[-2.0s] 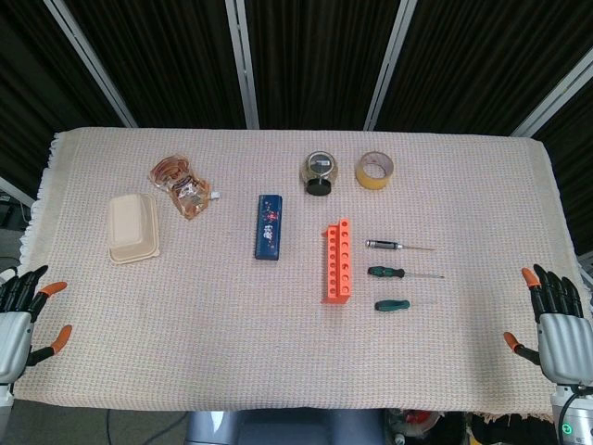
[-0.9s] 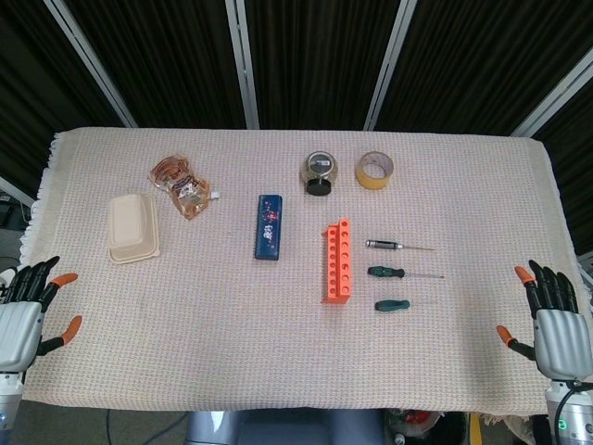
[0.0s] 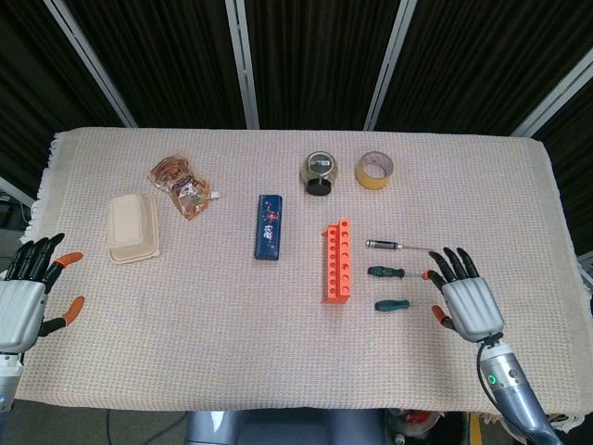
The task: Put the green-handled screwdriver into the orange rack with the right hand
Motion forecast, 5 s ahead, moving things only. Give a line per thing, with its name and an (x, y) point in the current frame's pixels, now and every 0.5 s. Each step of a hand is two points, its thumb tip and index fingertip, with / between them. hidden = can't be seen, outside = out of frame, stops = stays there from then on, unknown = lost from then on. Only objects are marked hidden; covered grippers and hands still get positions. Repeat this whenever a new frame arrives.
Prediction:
green-handled screwdriver: (401, 305) (401, 305) (401, 305) (401, 308) (402, 312) (401, 313) (402, 311) (404, 308) (399, 310) (393, 300) (384, 286)
left hand: (82, 298)/(82, 255) (91, 292)/(93, 249) (91, 291)/(93, 249) (91, 290)/(93, 248) (93, 290)/(96, 248) (93, 291)/(96, 249) (93, 291)/(95, 249) (92, 292)/(95, 250) (92, 292)/(95, 250) (101, 295)/(106, 254) (107, 299)/(113, 259)
right hand: (434, 307)/(423, 276) (411, 312)/(398, 284) (403, 316)/(391, 292) (399, 317)/(389, 296) (402, 319)/(392, 301) (398, 321)/(390, 305) (394, 321)/(386, 305) (392, 321)/(383, 307) (392, 321)/(382, 304) (390, 311)/(389, 293) (384, 292)/(385, 274)

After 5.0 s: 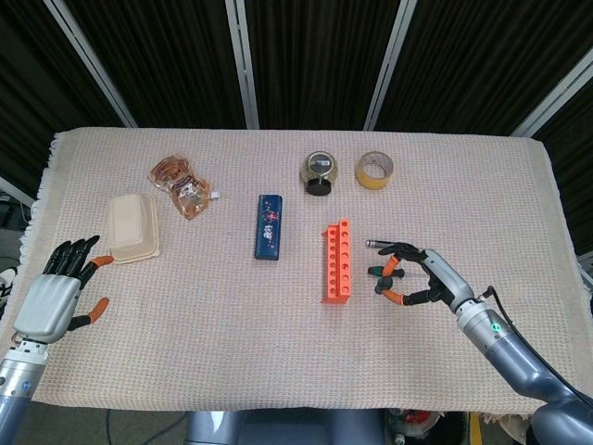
green-handled screwdriver: (384, 286) (372, 273) (356, 277) (350, 277) (352, 278) (353, 279) (355, 277) stops
right hand: (384, 292)/(385, 274) (374, 278)/(375, 261) (358, 282)/(357, 264) (353, 282)/(352, 265) (355, 283)/(354, 265) (356, 281)/(355, 263) (358, 279)/(357, 262) stops

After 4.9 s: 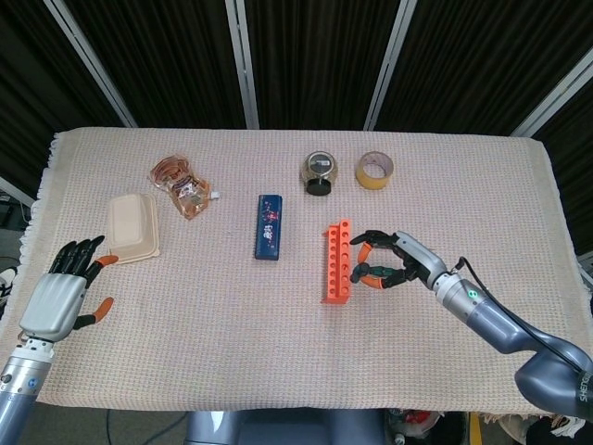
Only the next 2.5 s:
green-handled screwdriver: (359, 274) (355, 278) (353, 279) (352, 285) (342, 288) (342, 287)
right hand: (361, 278)/(360, 261) (358, 282)/(357, 265) (357, 284)/(355, 267) (356, 291)/(354, 275) (357, 298)/(349, 244) (386, 265)/(378, 231)

